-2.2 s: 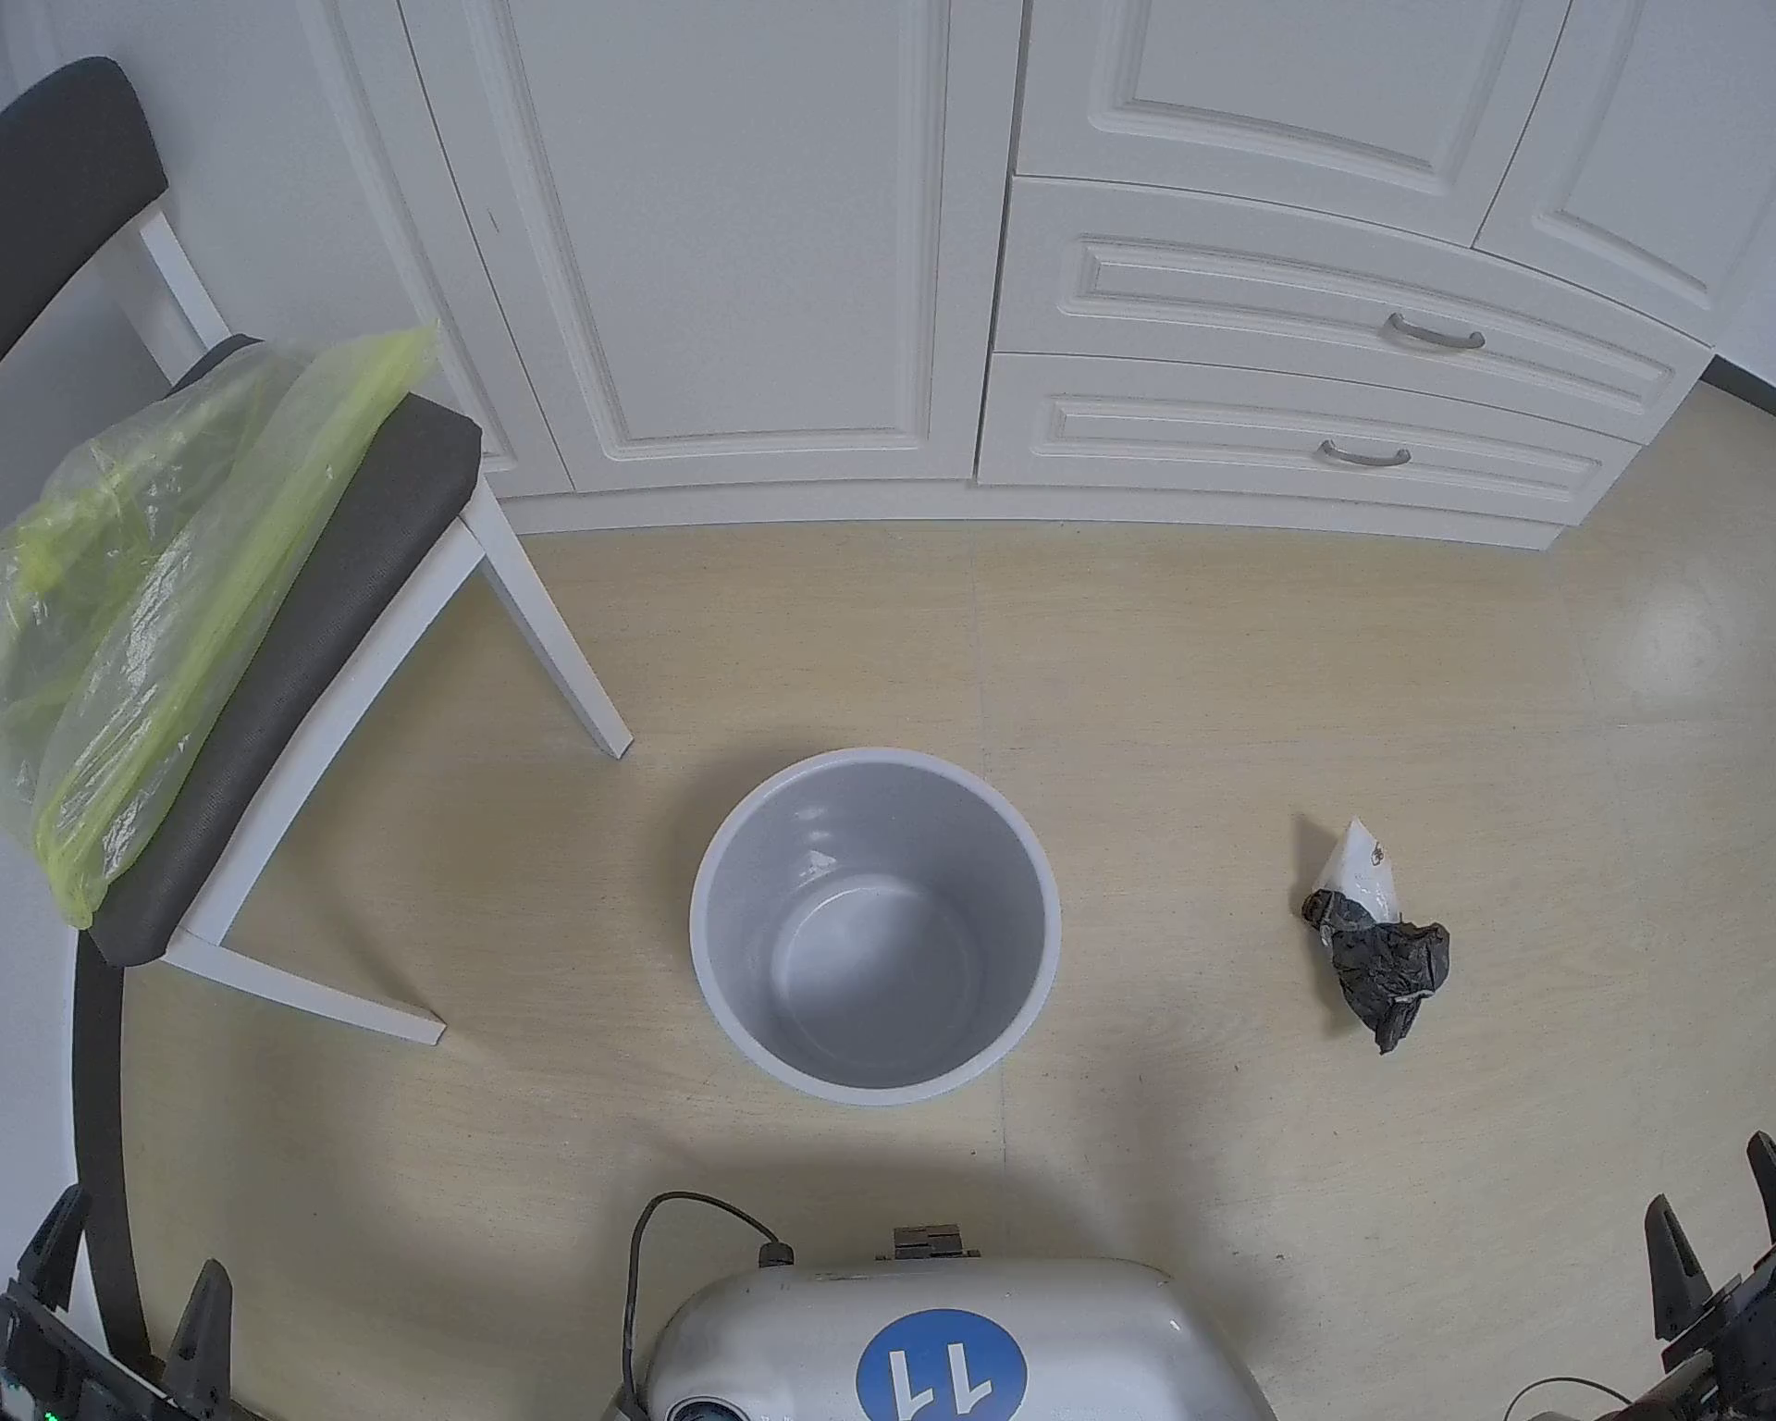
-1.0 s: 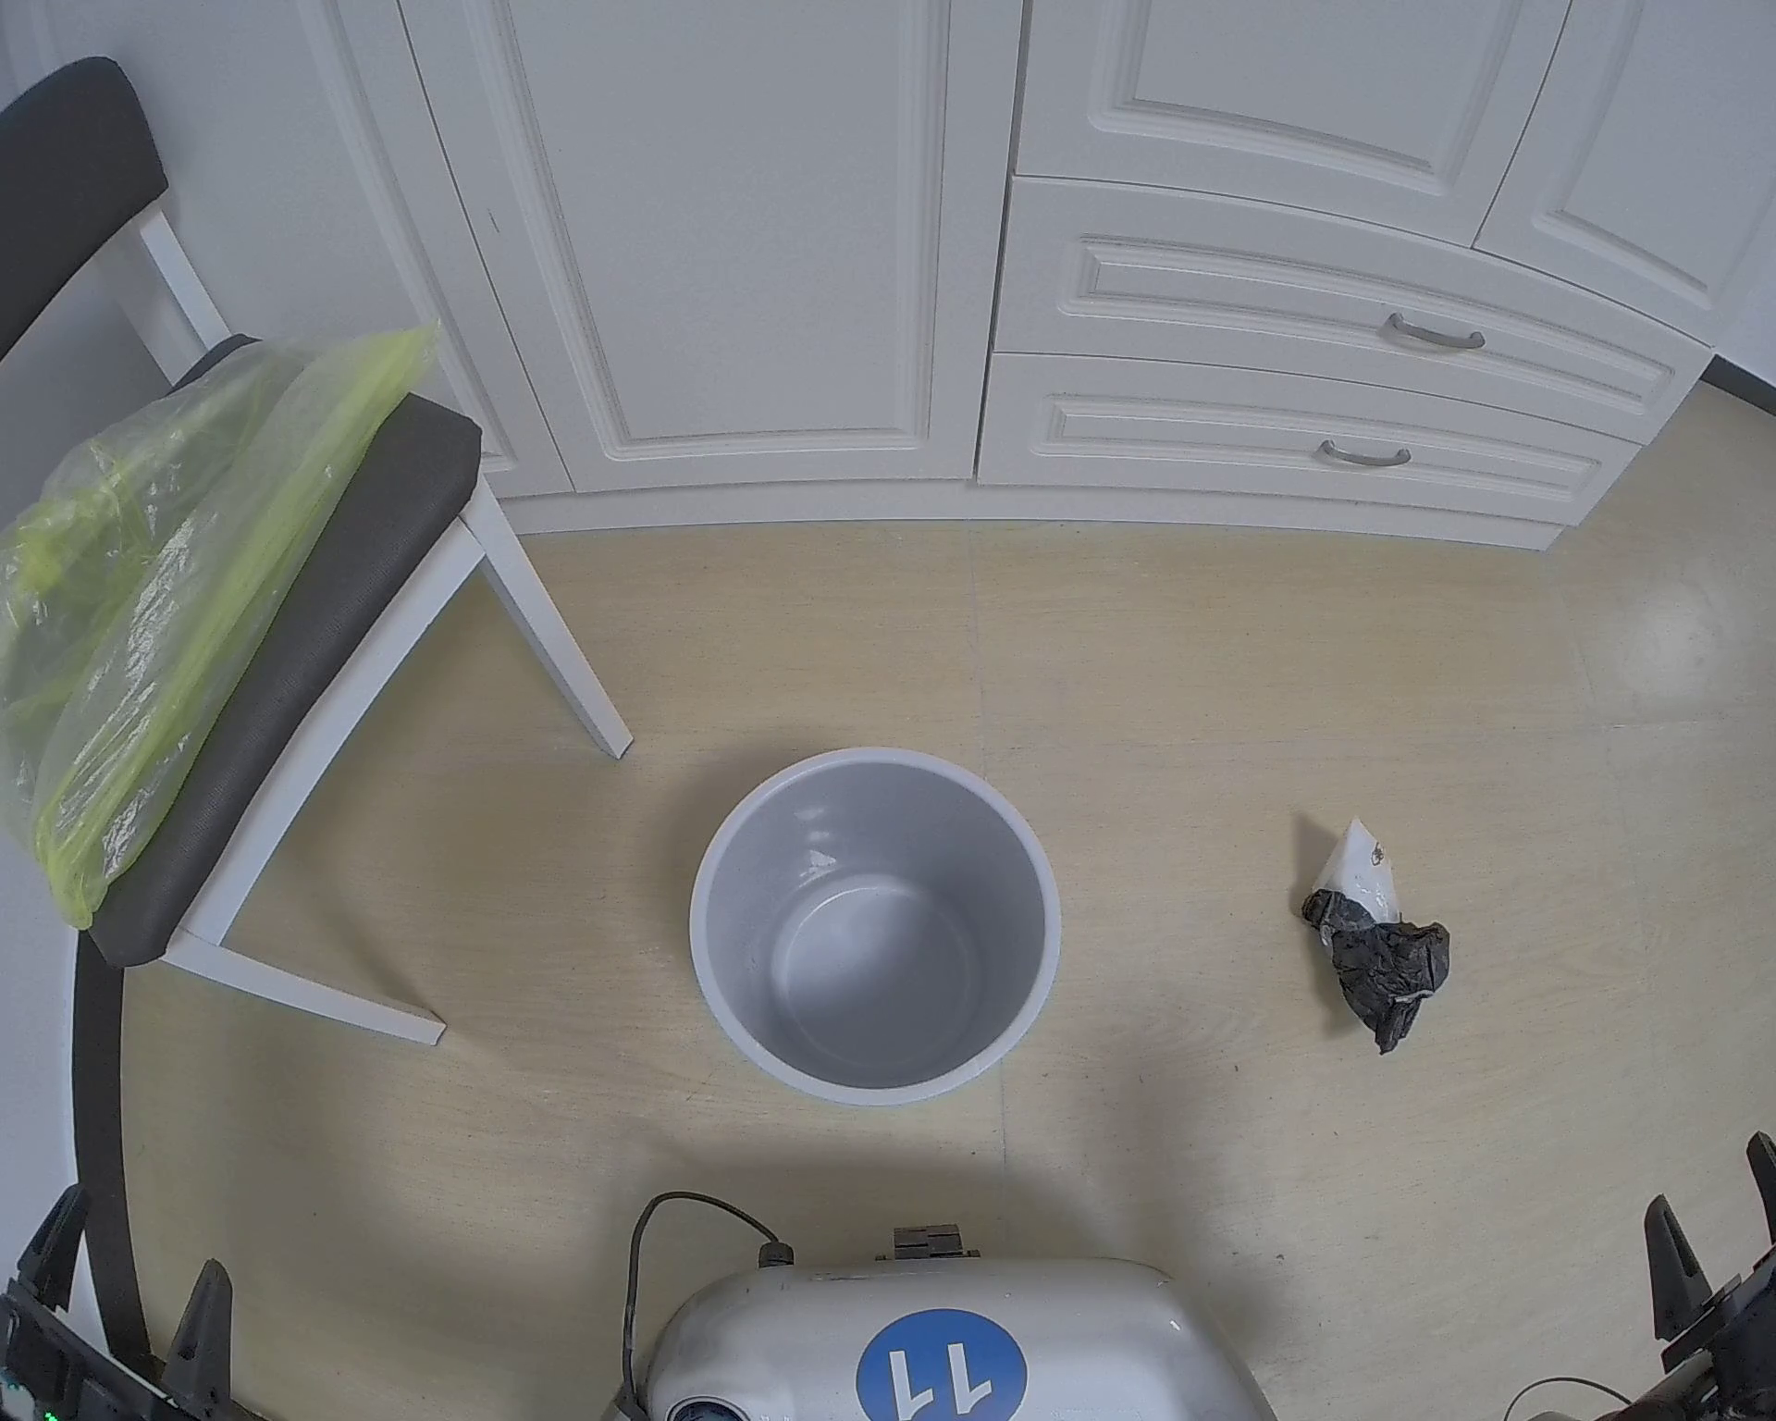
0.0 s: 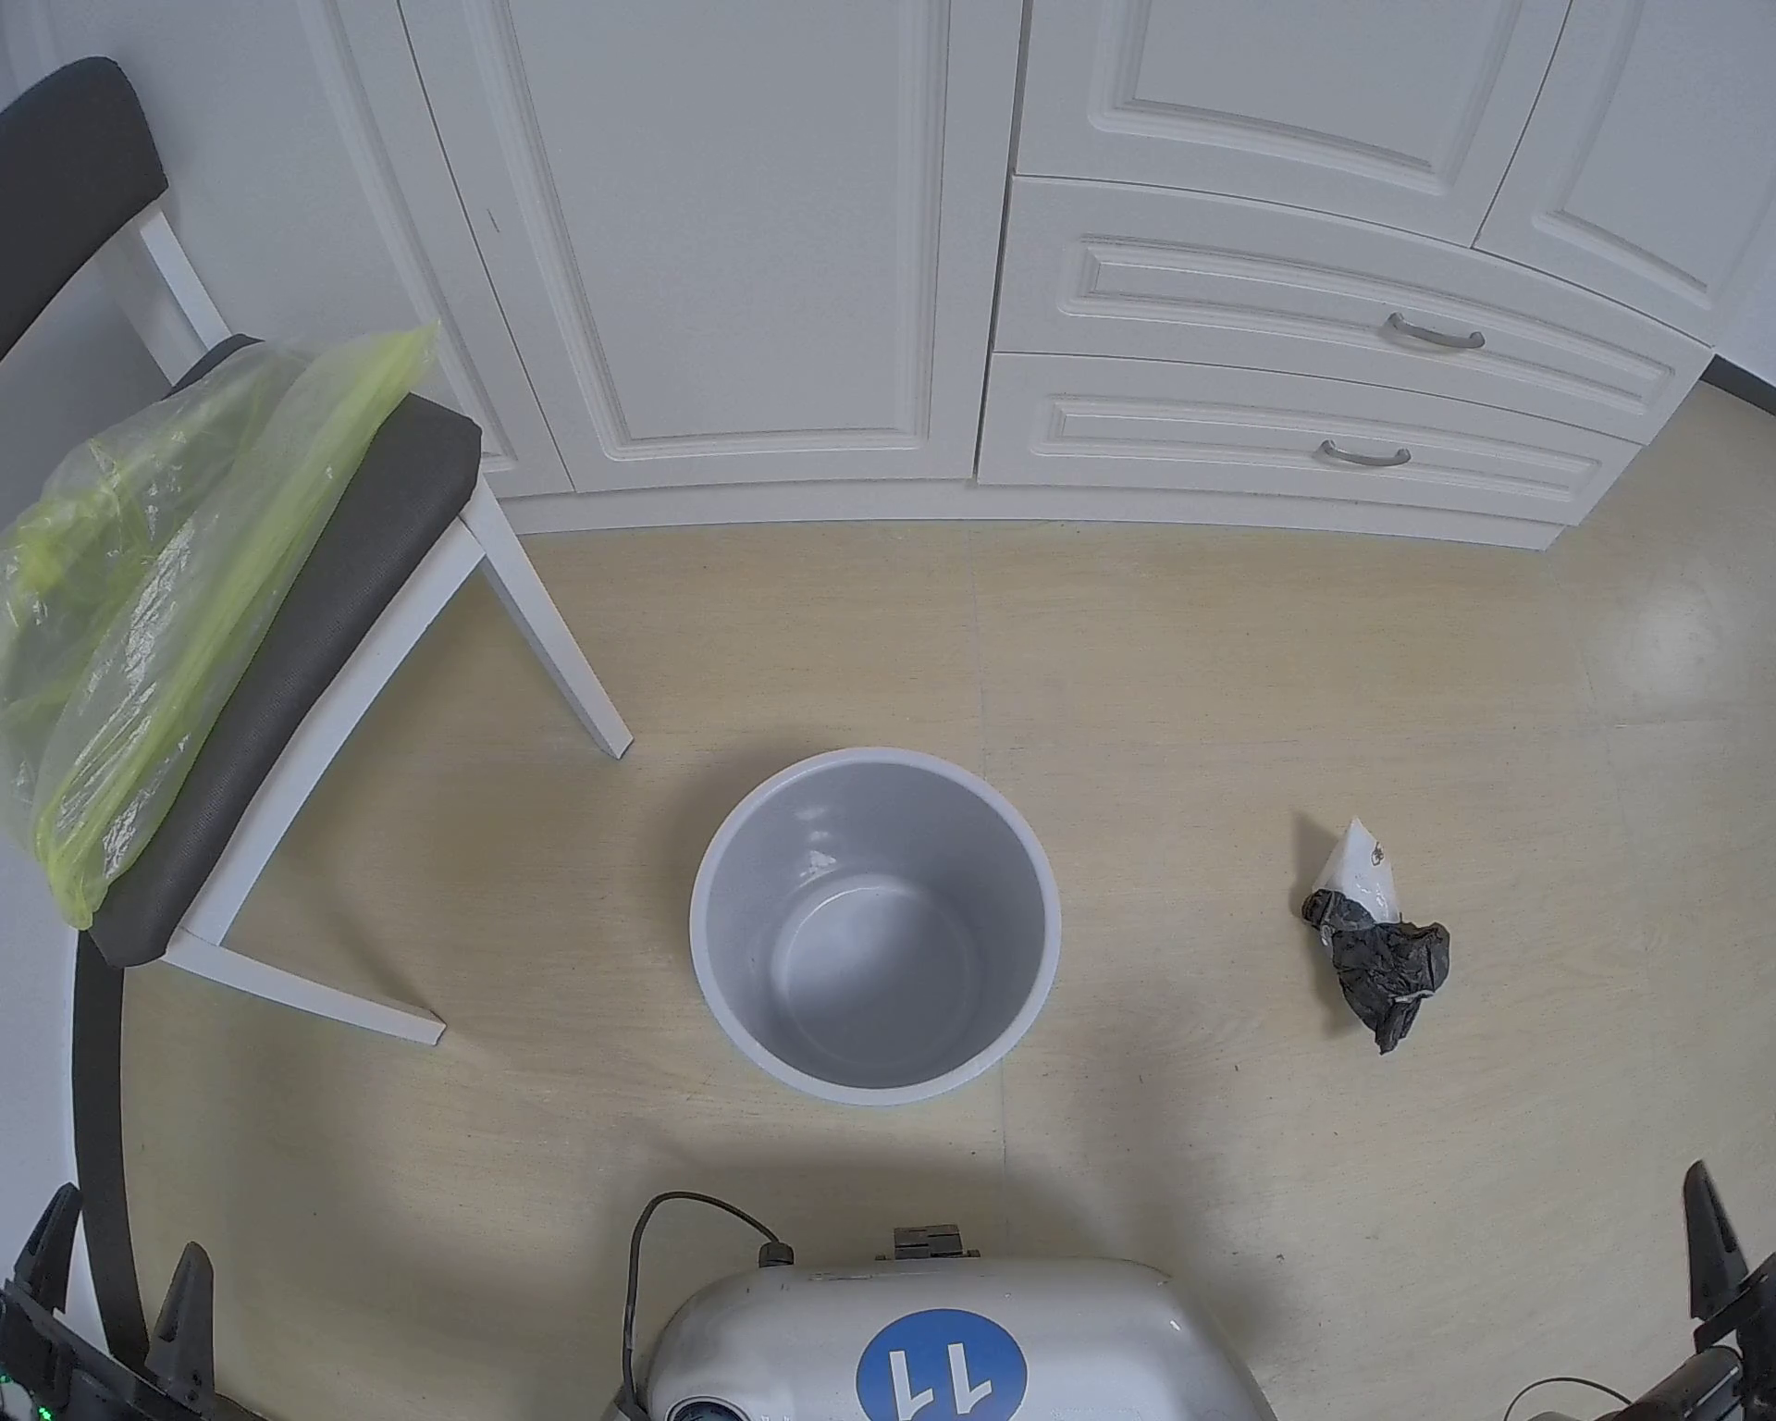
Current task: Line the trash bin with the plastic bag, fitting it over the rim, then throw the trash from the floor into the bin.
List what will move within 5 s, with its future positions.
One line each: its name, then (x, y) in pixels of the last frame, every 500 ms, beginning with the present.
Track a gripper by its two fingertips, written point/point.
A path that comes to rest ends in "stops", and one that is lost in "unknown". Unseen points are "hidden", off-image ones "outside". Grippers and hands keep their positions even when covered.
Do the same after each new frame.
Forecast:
yellow plastic bag: (183, 586) (183, 586) (183, 586) (183, 586) (182, 583) (175, 567) (164, 548) (167, 538) (170, 530) (175, 558) (178, 558)
robot's left gripper: (78, 1196)/(198, 1252) outside outside/(20, 811) outside/(82, 896) outside/(108, 907) outside/(62, 847) outside outside/(11, 723) outside/(17, 697) outside/(39, 748) outside/(65, 863)
robot's right gripper: (1690, 1175)/outside outside outside (1697, 774)/(1769, 786) (1660, 798)/(1740, 804) (1654, 805)/(1732, 807) (1630, 835)/(1710, 824) (1620, 853)/(1700, 835) (1613, 868)/(1693, 845) (1615, 867)/(1695, 843) (1595, 889)/(1680, 862)

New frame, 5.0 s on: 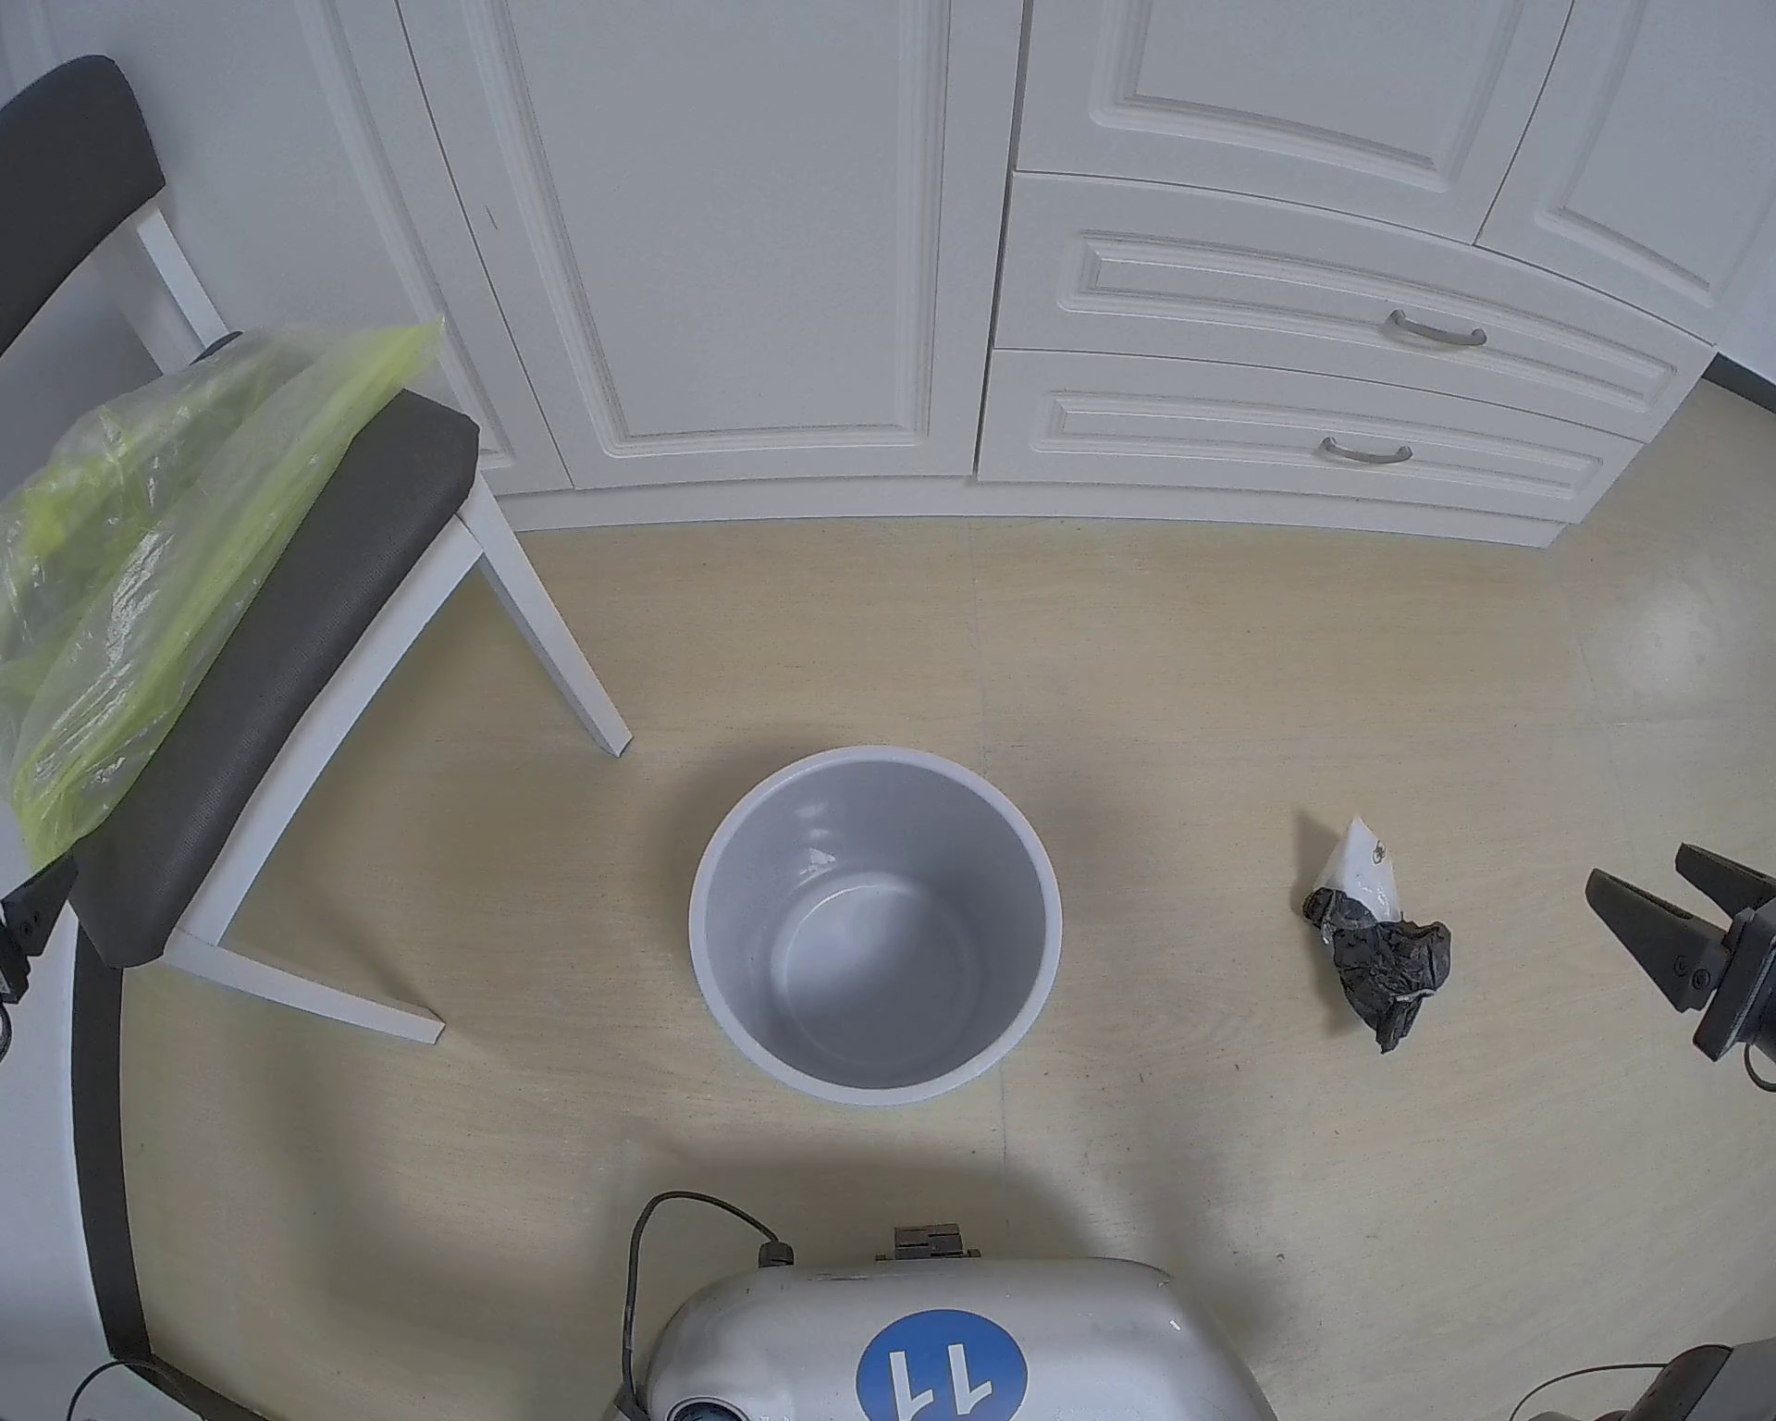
yellow plastic bag: (178, 558) (178, 558) (176, 556) (173, 549) (167, 543) (167, 550) (165, 540) (164, 536) (162, 536) (173, 531) (229, 521)
robot's left gripper: outside/(65, 863) outside/(60, 859) outside/(65, 827) outside/(30, 764) outside outside/(30, 802) outside/(7, 739) outside/(15, 735) outside/(4, 746) outside (61, 638)/(66, 636)
robot's right gripper: (1595, 889)/(1680, 862) (1581, 903)/(1669, 874) (1578, 910)/(1666, 880) (1573, 922)/(1661, 889) (1569, 925)/(1658, 890) (1563, 934)/(1652, 895) (1563, 934)/(1652, 895) (1561, 937)/(1649, 897) (1562, 937)/(1649, 897) (1567, 961)/(1662, 892) (1605, 926)/(1696, 854)

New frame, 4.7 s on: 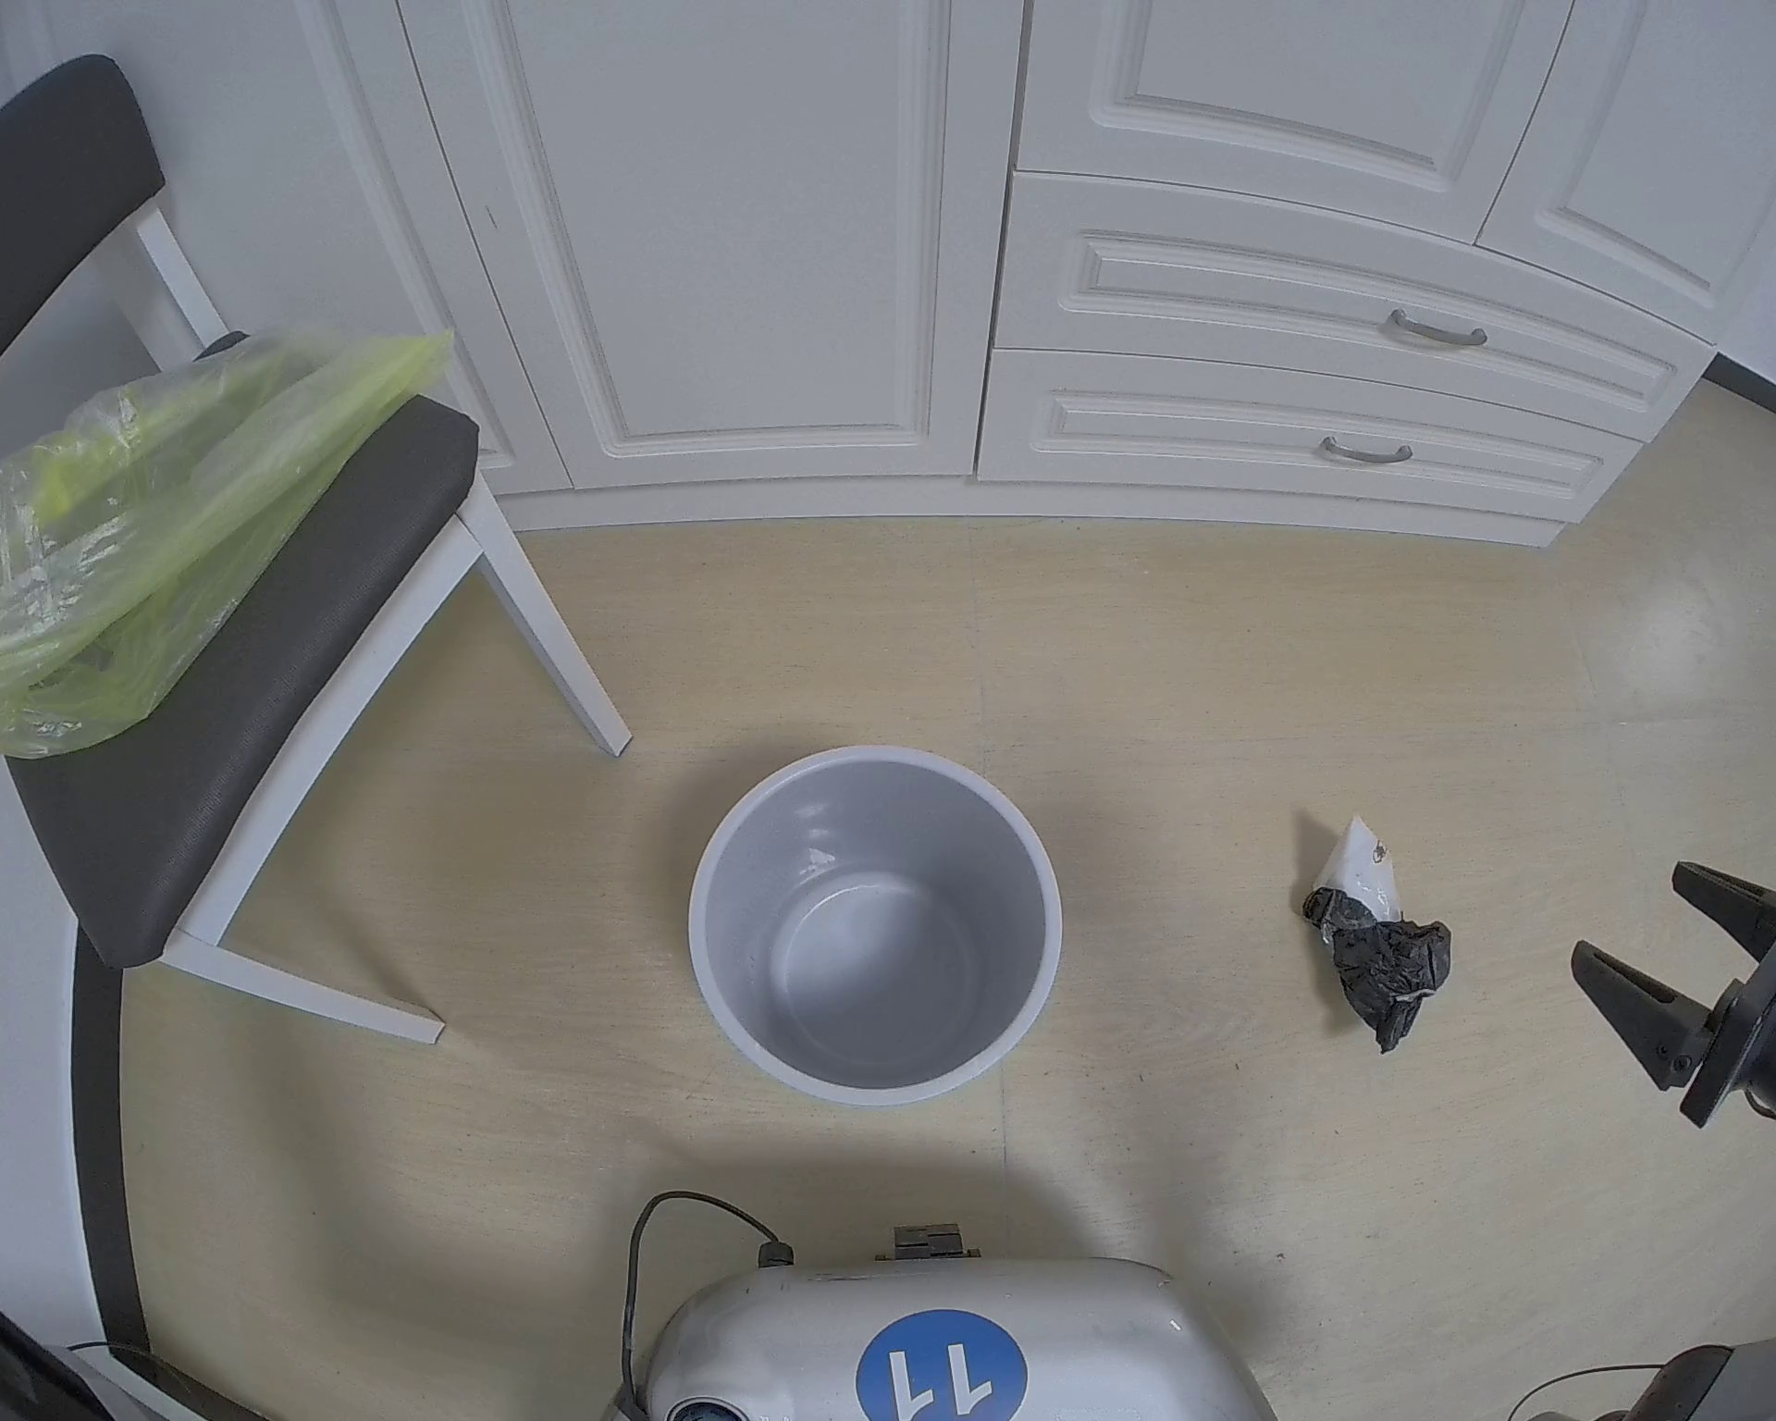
yellow plastic bag: (180, 527) (261, 516) (360, 488) (452, 505) (555, 669) (555, 805) (525, 812) (491, 806) (474, 798) (493, 814) (503, 821)
robot's left gripper: outside (120, 583)/(125, 581) (196, 500)/(202, 499) (147, 471)/(153, 472) (147, 501)/(151, 505) (147, 507)/(150, 512) (124, 508)/(127, 513) (92, 499)/(92, 504) stops
robot's right gripper: (1581, 960)/(1676, 882) (1618, 900)/(1709, 834) (1624, 671)/(1710, 667) (1478, 724)/(1579, 700) (1303, 894)/(1446, 818) (1220, 1024)/(1379, 918) (1148, 1044)/(1316, 950) (1071, 967)/(1238, 928) (983, 1101)/(1145, 1040) (1122, 999)/(1279, 933) (1151, 907)/(1298, 883)

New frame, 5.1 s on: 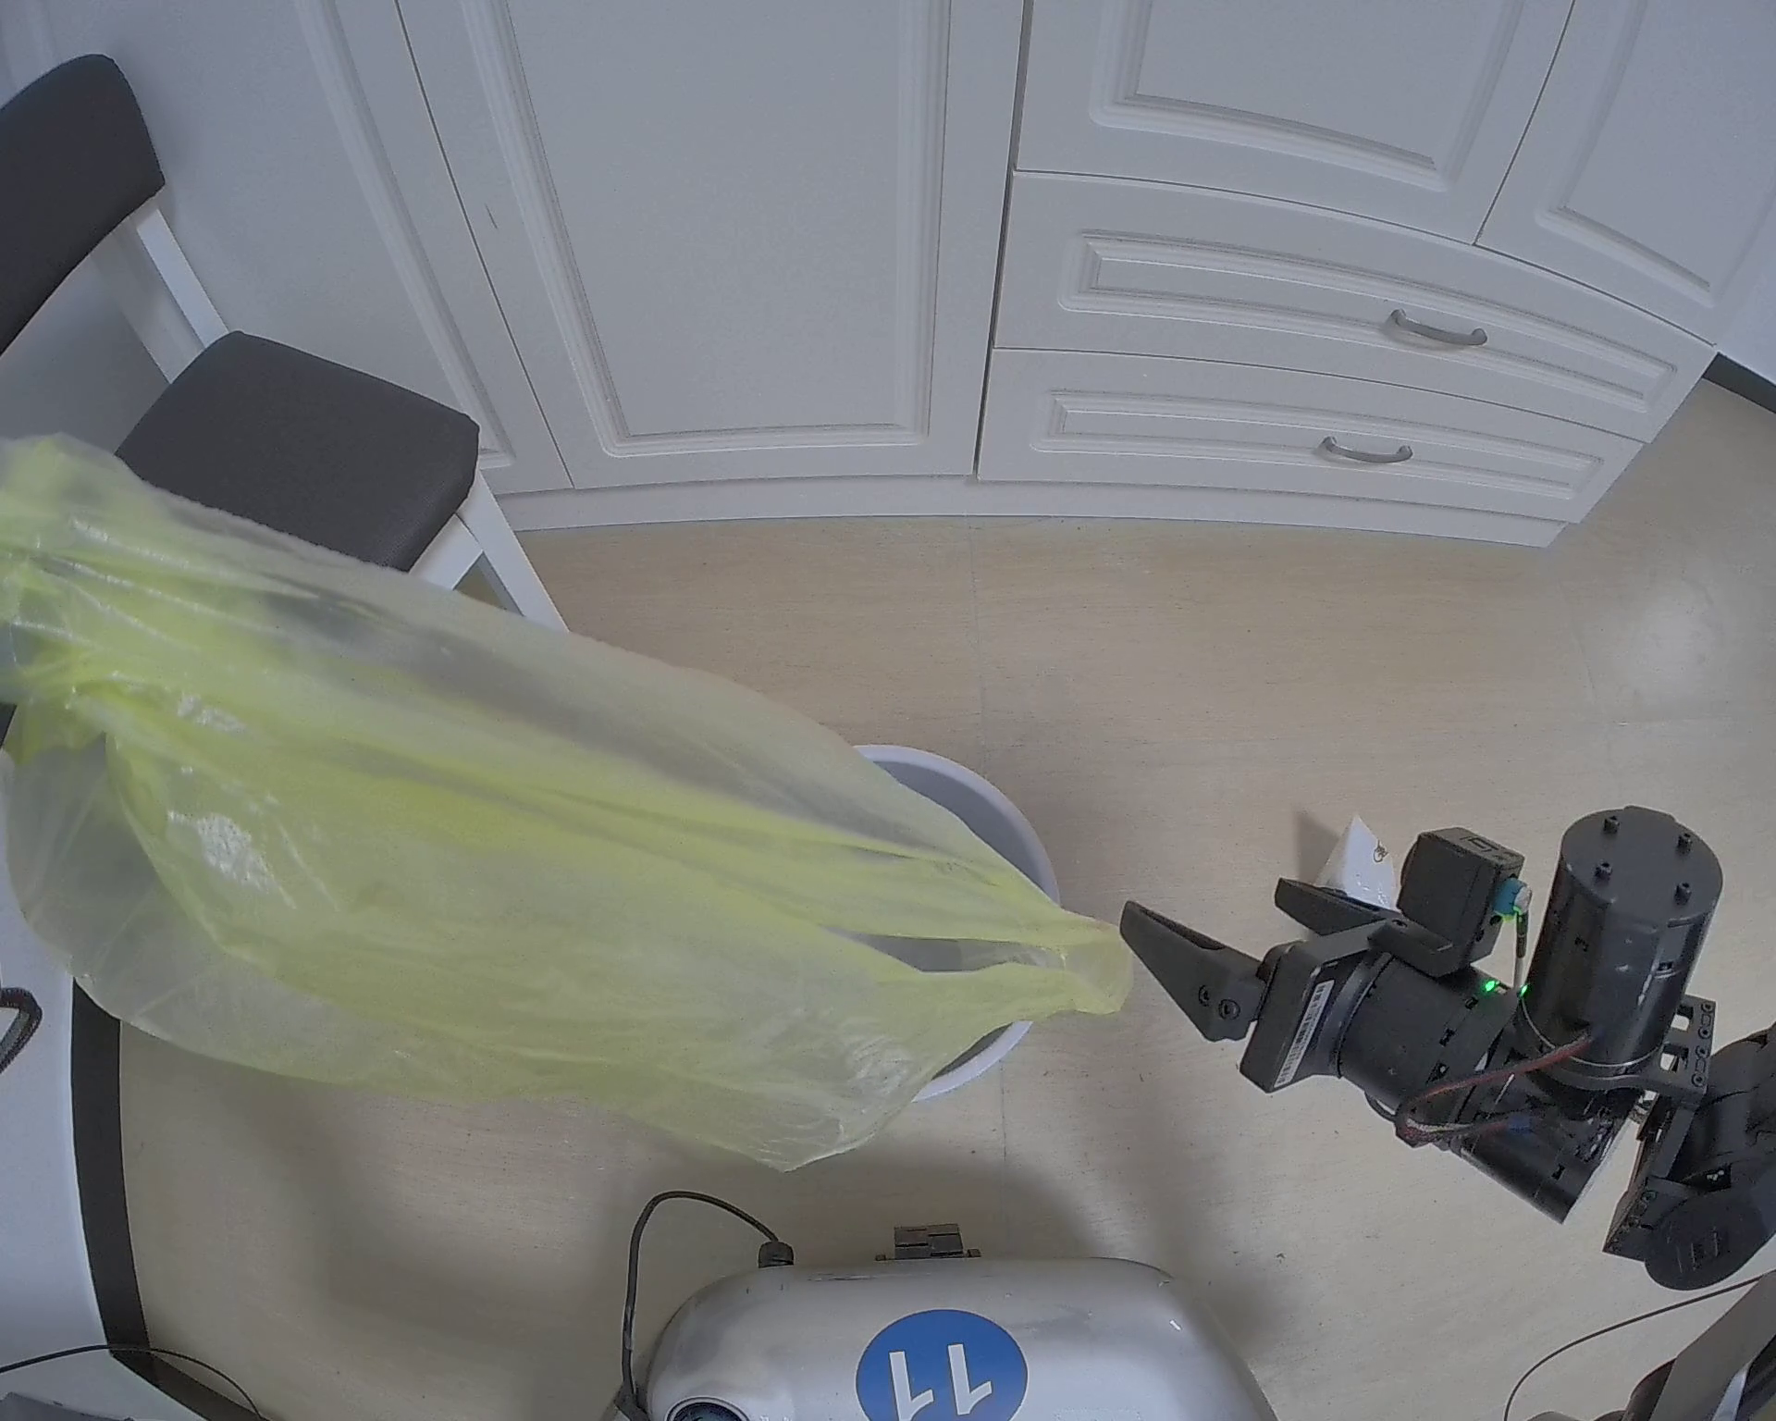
yellow plastic bag: (502, 819) (461, 843) (461, 917) (456, 983) (430, 1021) (428, 1030) (426, 1038) (477, 1025) (606, 977) (736, 929) (781, 898)
robot's left gripper: (83, 500)/(83, 506) (76, 492)/(75, 497) outside outside outside outside outside outside outside (276, 665)/(275, 670) (308, 787)/(314, 787)
robot's right gripper: (1133, 924)/(1280, 898) (1013, 1026)/(1151, 1006) (998, 1030)/(1125, 1003) (1010, 1032)/(1129, 997) (994, 1089)/(1123, 1037) (984, 1143)/(1112, 1079) (956, 1173)/(1088, 1097) (990, 1139)/(1071, 1094) (1067, 997)/(1075, 994) (1168, 771)/(1177, 771) (1255, 694)/(1265, 695)

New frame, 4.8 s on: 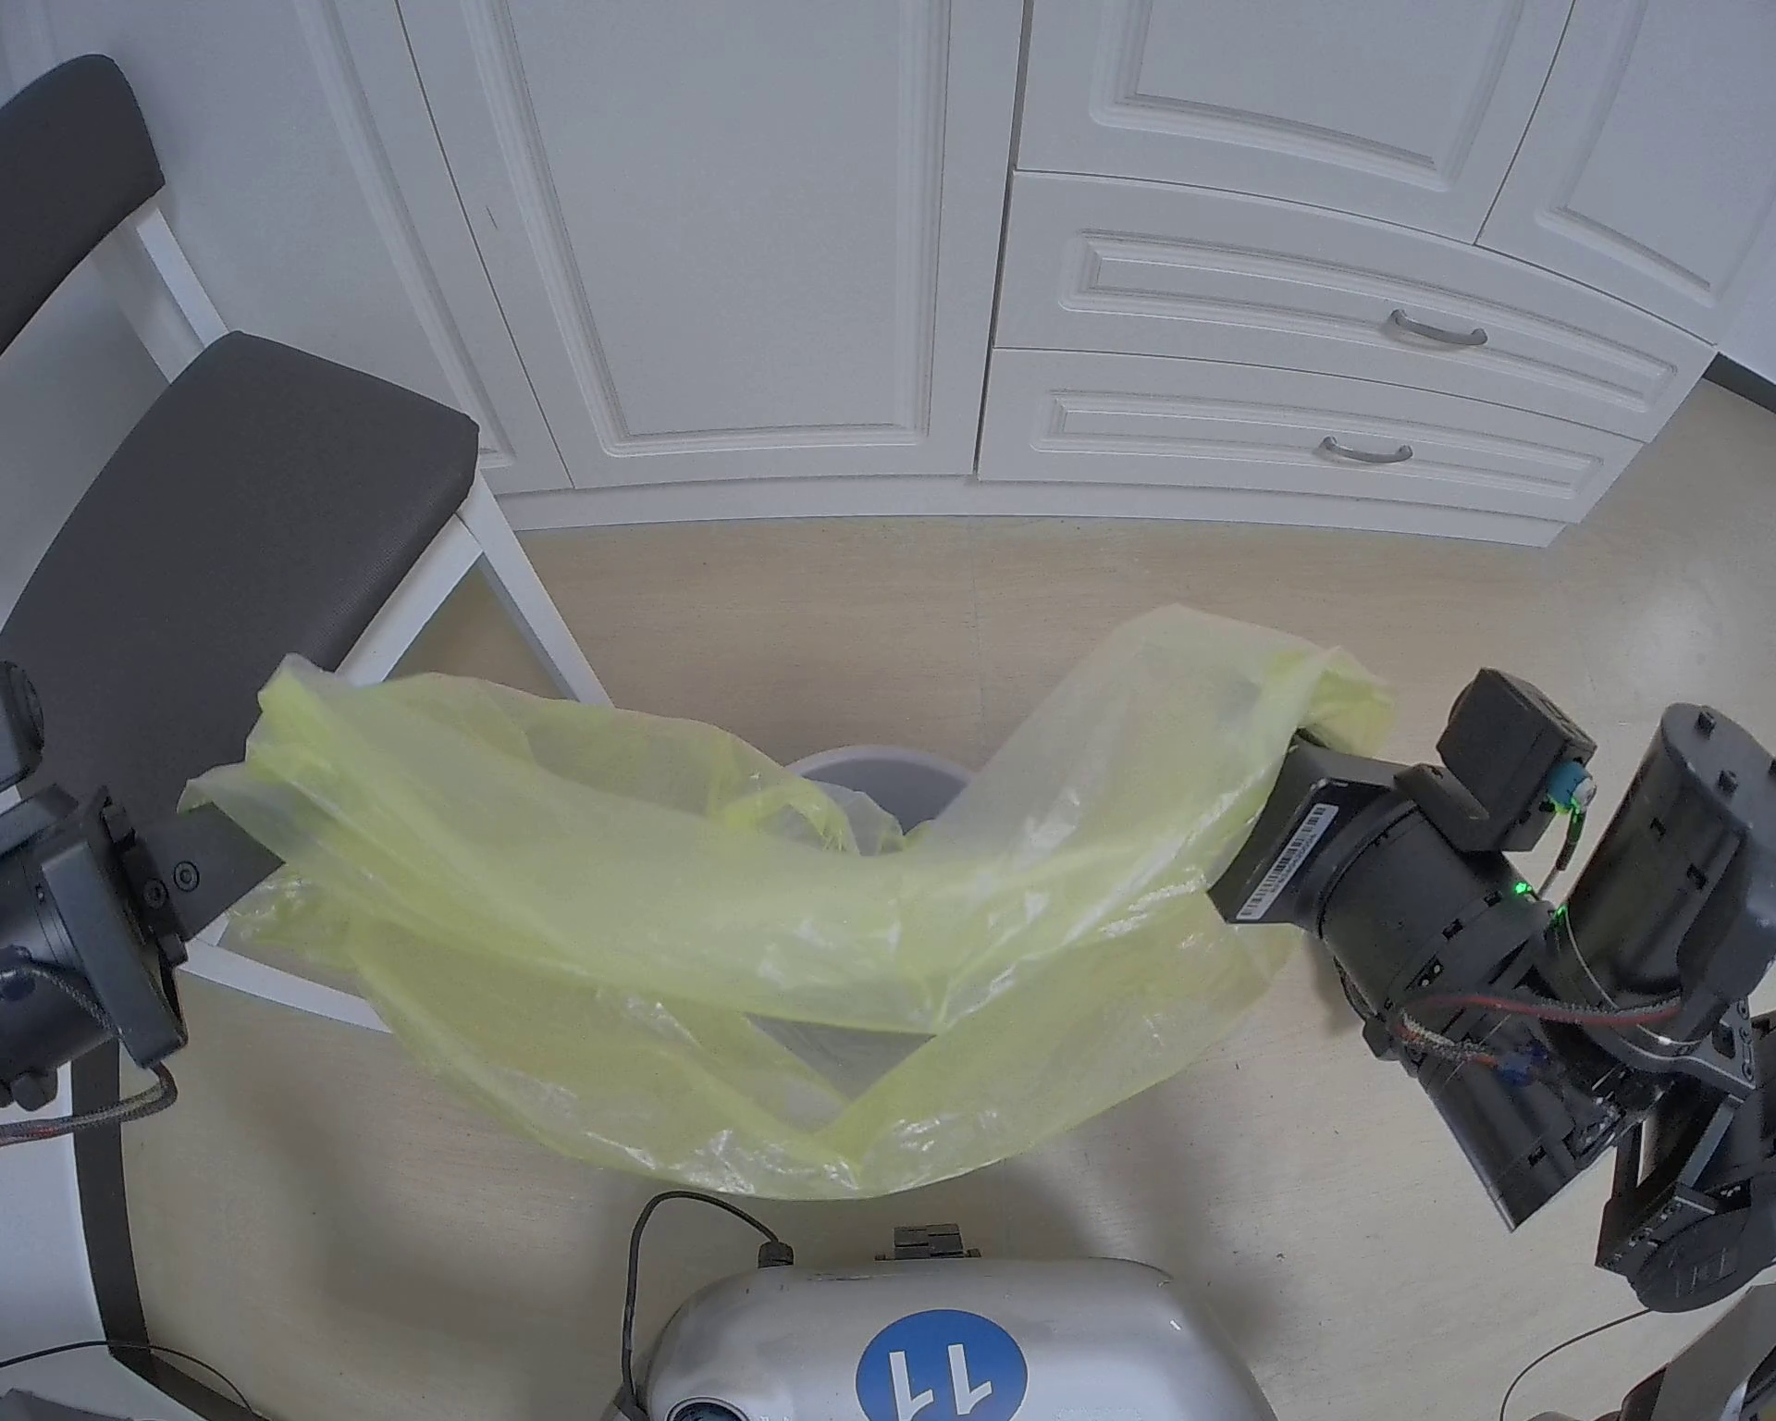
yellow plastic bag: (794, 910) (763, 880) (769, 935) (769, 980) (771, 988) (785, 1024) (799, 1060) (767, 1038) (761, 1046) (772, 1098) (792, 1033)
robot's left gripper: (356, 776)/(361, 777) (258, 737)/(264, 738) (279, 793)/(286, 795) (290, 801)/(297, 804) (300, 820)/(308, 824) (355, 869)/(363, 879) (377, 949)/(383, 961) (380, 961)/(387, 974) (393, 986)/(399, 1000) (417, 1065)/(423, 1081) (390, 982)/(395, 997)
robot's right gripper: (1232, 697)/(1242, 699) (1276, 815)/(1286, 813) (1333, 1022)/(1342, 1016) (1342, 1055)/(1351, 1049) (1334, 1043)/(1343, 1036) (1308, 1038)/(1317, 1032) (1286, 1016)/(1296, 1009) (1197, 1048)/(1207, 1041) (1114, 1123)/(1124, 1112) (1124, 1332)/(1130, 1318) (1117, 1067)/(1123, 1052)

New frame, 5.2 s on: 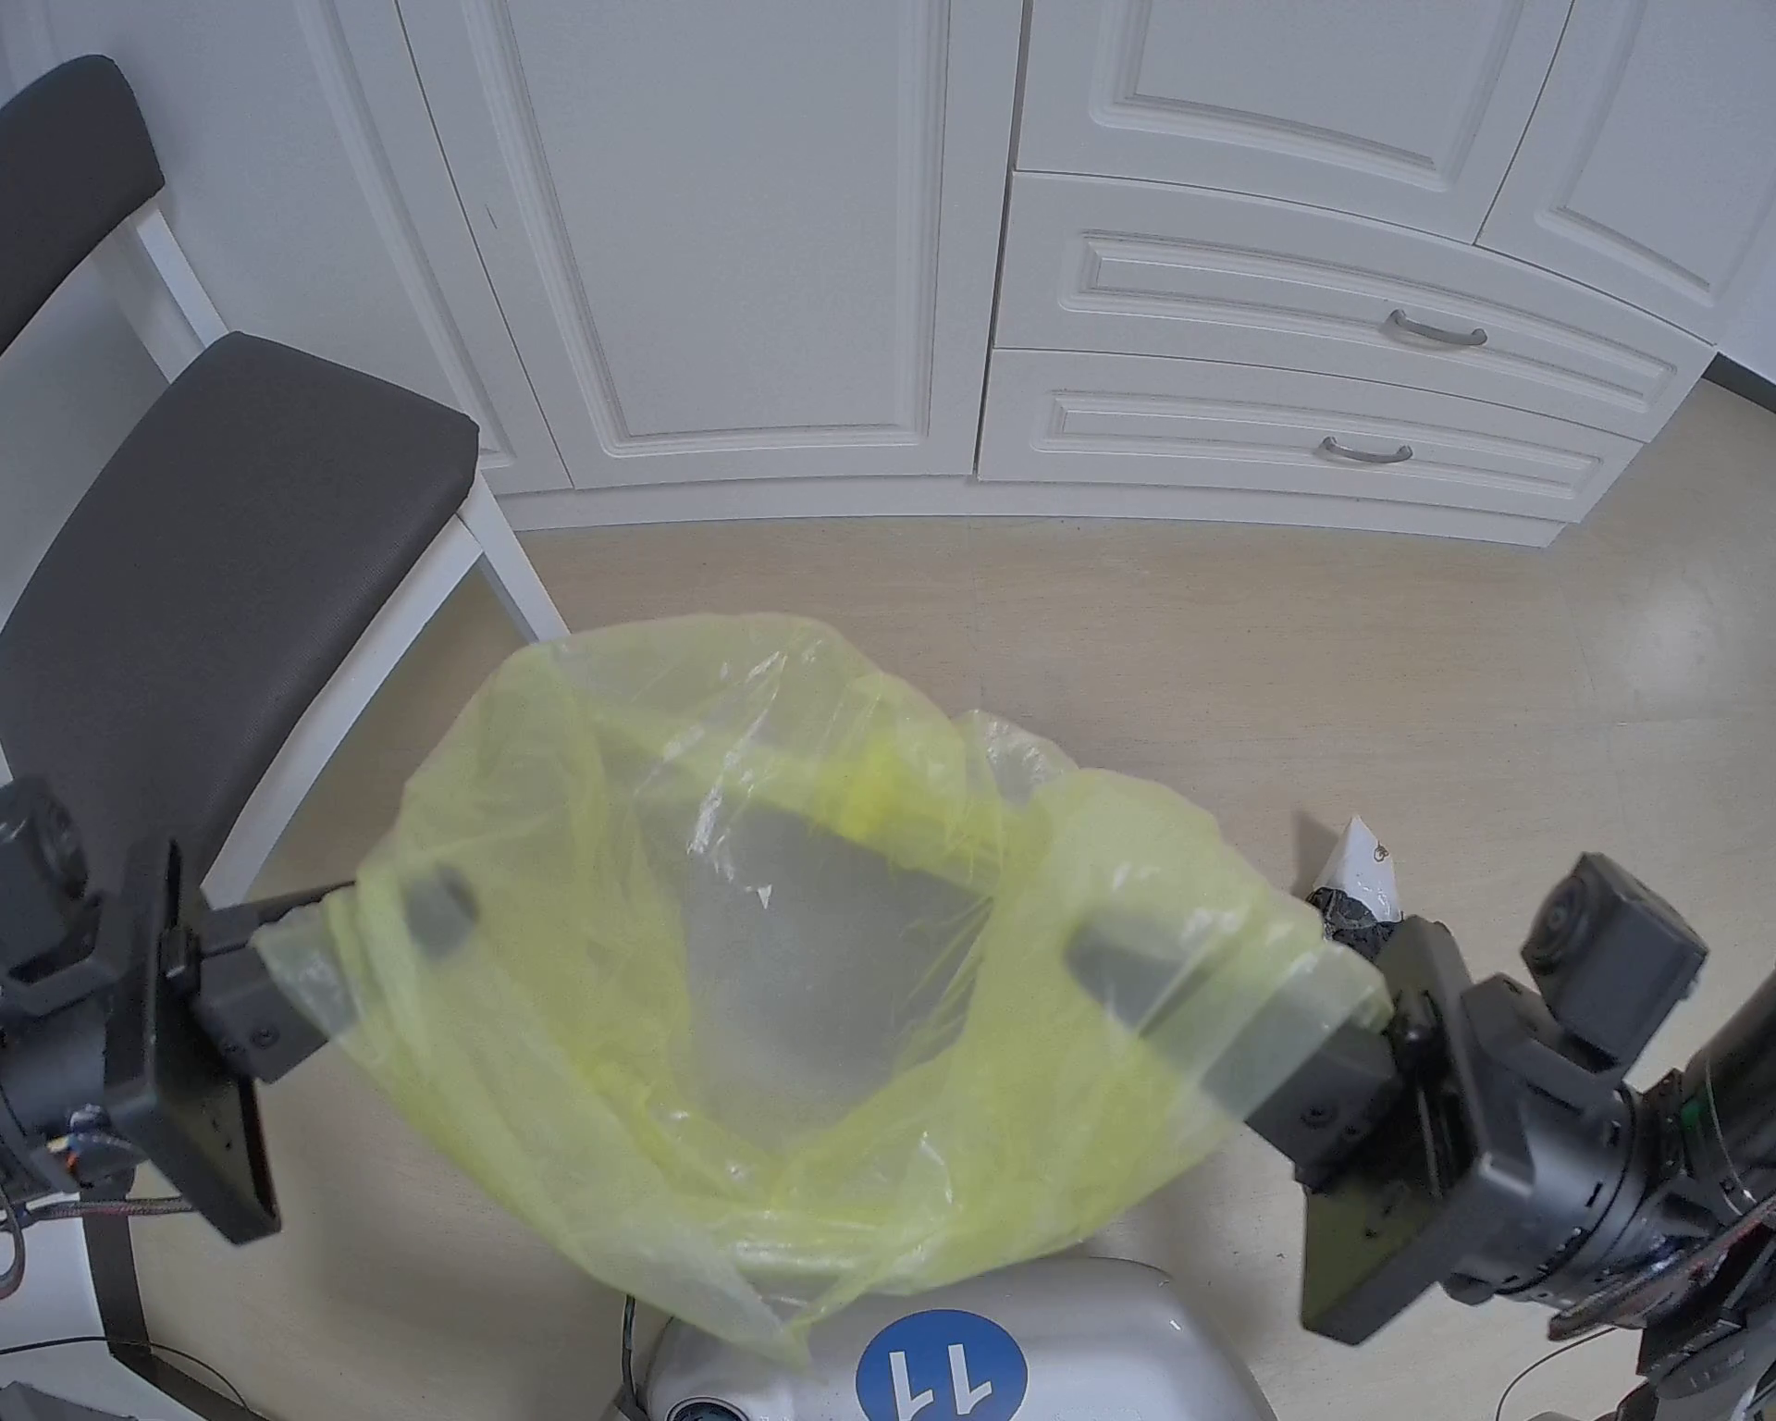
yellow plastic bag: (802, 974) (841, 796) (822, 864) (843, 873) (838, 880) (828, 906) (818, 934) (812, 956) (819, 949) (816, 914) (808, 860)
robot's left gripper: (457, 898)/(462, 910) (708, 690)/(714, 688) (777, 821)/(785, 820) (798, 827)/(805, 826) (802, 888)/(809, 888) (774, 1026)/(781, 1027) (753, 933)/(760, 932) (641, 888)/(649, 887) (605, 878)/(612, 877) (670, 846)/(676, 843) (569, 758)/(574, 754)
robot's right gripper: (1082, 966)/(1087, 955) (872, 909)/(879, 905) (762, 920)/(771, 918) (779, 932)/(786, 931) (768, 963)/(775, 962) (713, 866)/(721, 866) (756, 878)/(763, 878) (843, 842)/(850, 841) (950, 801)/(957, 801) (980, 765)/(987, 767) (983, 716)/(989, 718)

